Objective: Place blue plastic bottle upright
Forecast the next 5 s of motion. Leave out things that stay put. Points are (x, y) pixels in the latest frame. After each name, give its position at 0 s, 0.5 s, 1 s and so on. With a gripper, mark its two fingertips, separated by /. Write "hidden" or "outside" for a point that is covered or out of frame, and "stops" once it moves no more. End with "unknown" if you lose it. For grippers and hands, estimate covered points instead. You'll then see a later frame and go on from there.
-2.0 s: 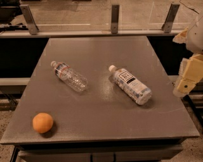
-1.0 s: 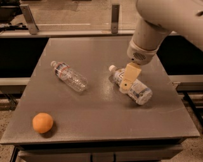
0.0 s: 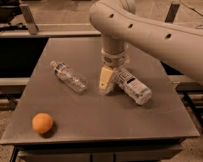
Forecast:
plastic tea bottle with blue and white label: (131, 85) (131, 85) (131, 85) (131, 85) (132, 85) (134, 85) (135, 85) (139, 83) (143, 81) (151, 69) (154, 58)
robot gripper with yellow fingers: (103, 92)/(127, 60) (104, 90)/(130, 59) (110, 85)/(141, 57) (110, 84)/(143, 59) (112, 84)/(147, 62) (114, 84)/(150, 65) (116, 84)/(146, 69) (125, 82)/(141, 70) (128, 79)/(143, 68) (132, 66)/(145, 56) (133, 54)/(144, 44)

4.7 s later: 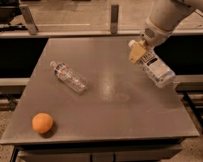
plastic tea bottle with blue and white label: (154, 65) (154, 54) (150, 46) (144, 40) (134, 32) (134, 28) (134, 26) (136, 27) (136, 27) (140, 30) (141, 36)
robot gripper with yellow fingers: (133, 62)/(146, 52) (133, 51)/(144, 40) (131, 43)/(140, 31) (128, 36)/(136, 23) (121, 26)/(128, 14) (124, 23)/(132, 9) (125, 21)/(135, 7) (128, 22)/(138, 8) (129, 25)/(140, 8) (133, 29)/(144, 12) (134, 35)/(144, 19)

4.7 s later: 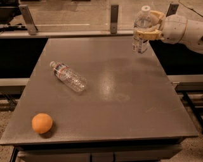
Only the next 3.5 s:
plastic tea bottle with blue and white label: (142, 32) (141, 38) (140, 41) (139, 43) stops
robot gripper with yellow fingers: (134, 32)/(145, 14) (133, 37)/(144, 21) (133, 39)/(143, 24) (131, 41)/(143, 25) (131, 48)/(141, 22) (131, 54)/(143, 18) (134, 53)/(151, 16) (138, 53)/(157, 14)

